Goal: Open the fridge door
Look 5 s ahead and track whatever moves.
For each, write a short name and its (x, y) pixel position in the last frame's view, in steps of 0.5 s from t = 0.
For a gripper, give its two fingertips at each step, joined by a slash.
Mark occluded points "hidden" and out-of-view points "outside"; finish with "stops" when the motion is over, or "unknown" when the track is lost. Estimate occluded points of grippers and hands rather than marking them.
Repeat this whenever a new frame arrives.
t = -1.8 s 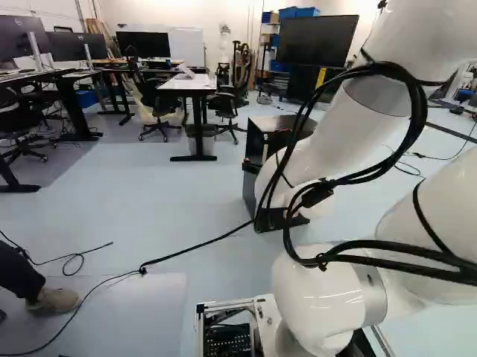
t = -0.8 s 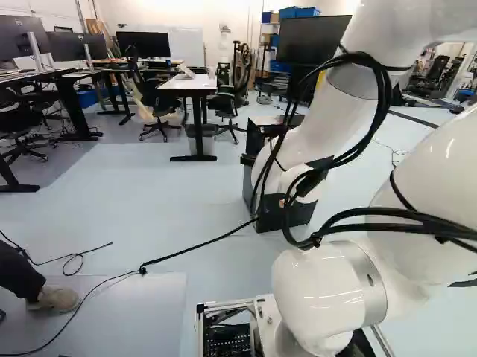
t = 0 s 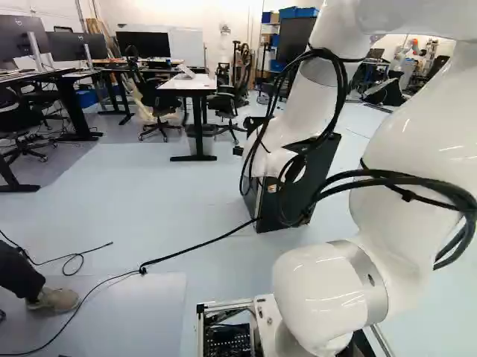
robot gripper: (270, 149)/(285, 149) (264, 145)/(278, 145) (261, 145)/(276, 145) (259, 145)/(274, 145) (259, 147)/(274, 147) (260, 149)/(274, 149) (261, 152)/(275, 152) (263, 154)/(276, 154) (264, 155)/(277, 155) stops

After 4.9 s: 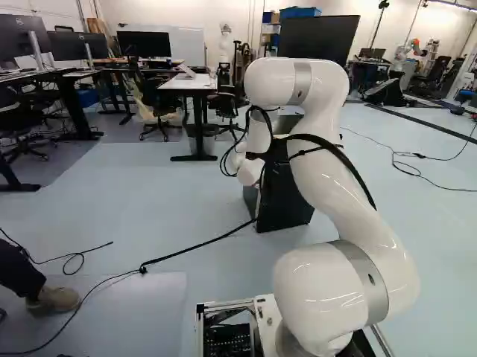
black mini fridge door: (294, 185) (297, 186) (302, 191) (306, 194) (311, 197) (316, 200) (324, 202) (329, 203) (331, 204) (332, 204) (339, 205)
long black cable: (142, 268) (144, 268) (143, 268) (143, 268) (143, 268) (143, 268) (146, 268) (151, 268) (153, 268) (154, 268) (161, 268)
robot gripper: (266, 156)/(277, 156) (272, 158)/(283, 158) (282, 162)/(293, 162) (292, 167)/(303, 167) (303, 172)/(314, 172) (313, 176)/(324, 176) (329, 181)/(340, 181) (341, 183)/(353, 183) (345, 182)/(356, 182) (349, 181)/(360, 181) (360, 179)/(371, 179)

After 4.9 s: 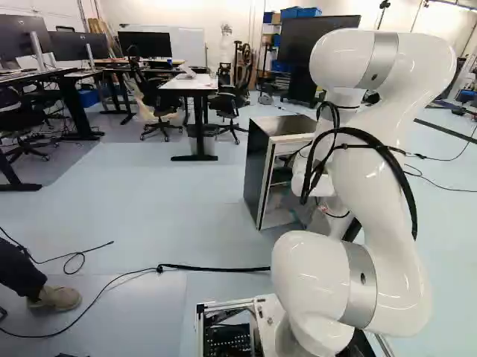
black mini fridge door: (338, 205) (345, 205) (352, 204) (355, 203) stops
long black cable: (160, 268) (169, 267) (178, 267) (185, 268) (187, 269) (189, 271) (192, 274) stops
robot gripper: (359, 179)/(370, 179) (370, 176)/(381, 176) (377, 173)/(388, 173) (381, 171)/(392, 171) (383, 169)/(394, 169) (384, 168)/(395, 168) (386, 167)/(397, 167) (380, 170)/(391, 170) (371, 173)/(382, 173) (365, 174)/(377, 174) (359, 175)/(371, 175)

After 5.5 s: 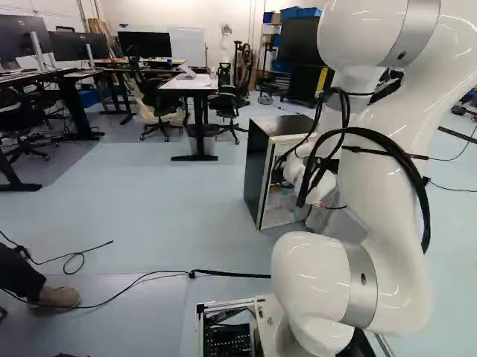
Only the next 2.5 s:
robot gripper: (353, 176)/(365, 176) (347, 176)/(359, 176) (333, 173)/(347, 173) (317, 170)/(331, 170) (300, 166)/(314, 166) (290, 164)/(305, 164)

